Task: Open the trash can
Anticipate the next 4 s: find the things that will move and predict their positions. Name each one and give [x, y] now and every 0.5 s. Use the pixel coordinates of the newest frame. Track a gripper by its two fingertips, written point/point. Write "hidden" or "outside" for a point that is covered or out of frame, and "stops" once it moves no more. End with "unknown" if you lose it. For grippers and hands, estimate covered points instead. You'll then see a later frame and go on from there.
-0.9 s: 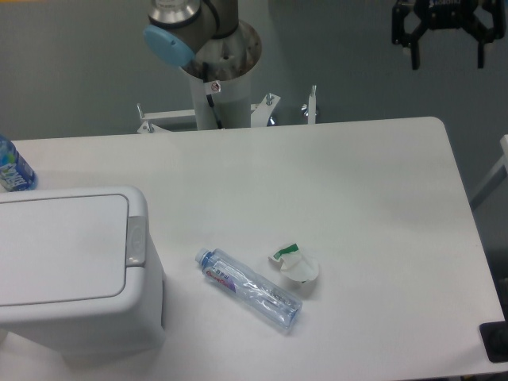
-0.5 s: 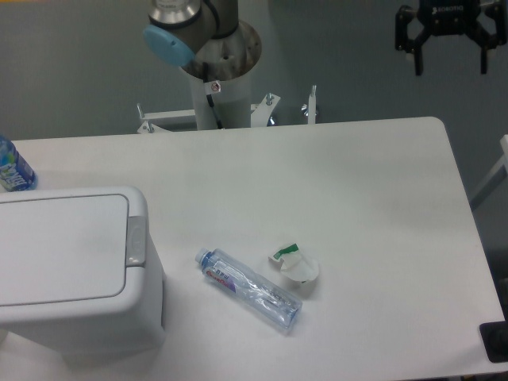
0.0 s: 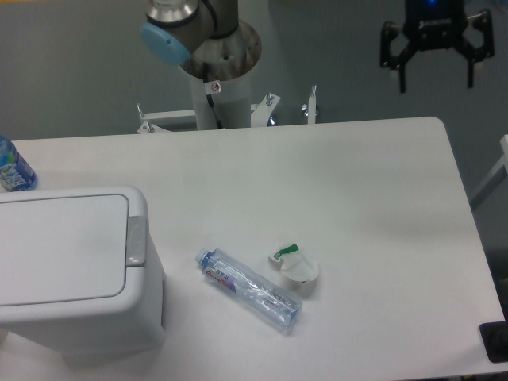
gripper: [475, 82]/[411, 88] [382, 144]/[320, 145] [282, 228]/[218, 225] [224, 257]/[160, 247] [205, 257]/[143, 246] [206, 257]/[145, 247] [207, 260]/[146, 249] [209, 259]/[145, 248] [346, 223]/[280, 231]

